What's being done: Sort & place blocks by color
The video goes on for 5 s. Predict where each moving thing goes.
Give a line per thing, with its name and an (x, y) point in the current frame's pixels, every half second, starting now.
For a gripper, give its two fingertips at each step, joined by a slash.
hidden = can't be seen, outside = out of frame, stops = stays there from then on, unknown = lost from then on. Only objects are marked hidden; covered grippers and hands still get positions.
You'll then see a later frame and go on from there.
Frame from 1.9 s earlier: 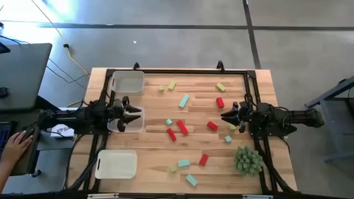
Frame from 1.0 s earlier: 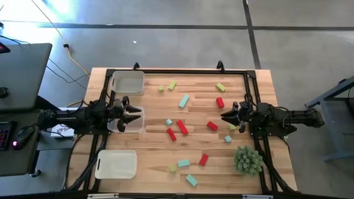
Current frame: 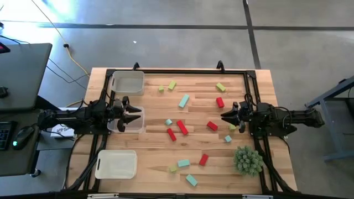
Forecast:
robot's right gripper: (221, 118)/(220, 116) (221, 118)/(220, 116) (221, 118)/(220, 116) (221, 118)/(220, 116) (223, 115)/(222, 112) (228, 97)/(229, 91) (230, 88)/(235, 86) (225, 99)/(232, 99) (220, 102)/(227, 101) (219, 103)/(226, 101) (218, 105)/(225, 104)

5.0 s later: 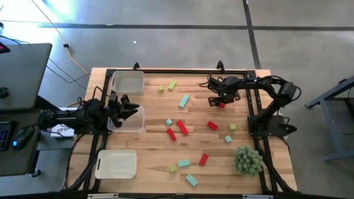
red block: (220, 102) (220, 103) hidden (192, 95) (187, 94) (182, 95) (178, 101) (173, 107) (172, 105) stops
robot's left gripper: (140, 107)/(138, 111) (140, 105)/(139, 109) (138, 103)/(137, 107) (137, 97)/(136, 102) (143, 90)/(143, 97) (155, 90)/(155, 99) (163, 95)/(162, 103) (169, 102)/(167, 110) (174, 101)/(172, 109) (174, 101)/(173, 108) (174, 102)/(173, 106)
robot's right gripper: (218, 105)/(225, 104) (218, 106)/(222, 105) (208, 107)/(211, 106) (192, 99)/(194, 99) (184, 98)/(185, 97) (179, 97)/(180, 94) (177, 105)/(177, 101) (171, 113)/(172, 109) (170, 110)/(171, 107) stops

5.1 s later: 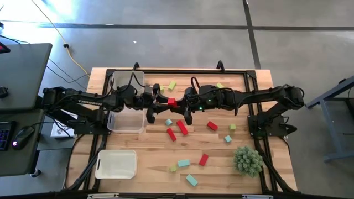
red block: (172, 103) (168, 107) (158, 110) (144, 113) (135, 114) (135, 115) (136, 117) stops
robot's left gripper: (174, 102)/(173, 106) (171, 104)/(171, 108) (157, 107)/(157, 111) (142, 112)/(143, 116) (134, 112)/(136, 116) (133, 115)/(135, 118) (133, 116)/(136, 120) (132, 118)/(136, 123) (132, 119)/(136, 123) (132, 119)/(137, 123) (134, 117)/(138, 120)
robot's right gripper: (170, 109)/(171, 105) (170, 109)/(172, 101) (171, 107)/(173, 99) (171, 101)/(174, 94) (179, 94)/(184, 89) (196, 84)/(201, 80) (209, 78)/(215, 74) (218, 74)/(224, 70) (220, 80)/(226, 76) (219, 86)/(225, 82) (220, 89)/(225, 85)

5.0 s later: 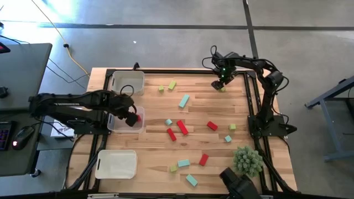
light green block: (221, 87) (221, 87) (221, 87) (221, 87) hidden hidden (170, 113) (161, 109) (159, 103) stops
robot's left gripper: (133, 117)/(137, 120) (143, 108)/(146, 111) (144, 107)/(148, 110) (145, 105)/(148, 107) (147, 100)/(149, 104) (148, 103)/(149, 108) (149, 102)/(150, 107) (151, 100)/(152, 105) (153, 97)/(153, 101) (161, 100)/(161, 105) (163, 100)/(163, 104)
robot's right gripper: (220, 89)/(225, 85) (219, 90)/(224, 86) (220, 92)/(225, 88) (222, 92)/(224, 90) (215, 98)/(217, 96) (195, 110)/(196, 109) (170, 118)/(171, 116) (160, 115)/(160, 113) (158, 109)/(158, 108) stops

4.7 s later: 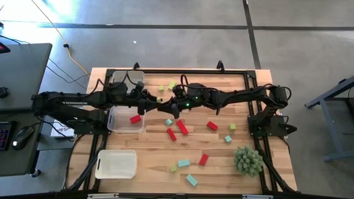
light green block: (159, 103) (159, 103) (159, 103) (158, 99) (154, 89) hidden hidden hidden hidden hidden hidden
robot's left gripper: (163, 100)/(163, 105) (163, 101)/(163, 103) (163, 101)/(163, 103) (162, 98)/(162, 101) (157, 85)/(158, 87) (140, 74)/(143, 75) (131, 72)/(134, 72) (133, 75)/(136, 75) (133, 77)/(136, 78) stops
robot's right gripper: (158, 109)/(158, 107) (158, 110)/(159, 108) (158, 110)/(159, 108) (158, 106)/(160, 102) (163, 96)/(165, 93) (167, 90)/(170, 87) (170, 92)/(173, 89) stops

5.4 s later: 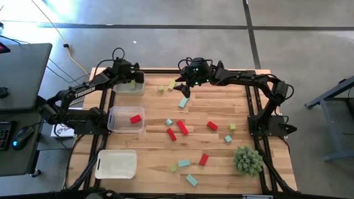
robot's left gripper: (136, 74)/(141, 75) (141, 74)/(146, 74) (146, 79)/(150, 80) (146, 80)/(150, 81) (146, 80)/(150, 81) (148, 82)/(151, 84) (148, 82)/(151, 85) (148, 83)/(151, 86) stops
robot's right gripper: (174, 88)/(175, 81) (178, 89)/(178, 82) (180, 99)/(178, 91) (182, 99)/(182, 92) (179, 98)/(184, 96) (165, 102)/(170, 103) (165, 94)/(172, 94) (177, 93)/(185, 94) (178, 99)/(185, 101) (180, 101)/(187, 103) (181, 104)/(186, 105)

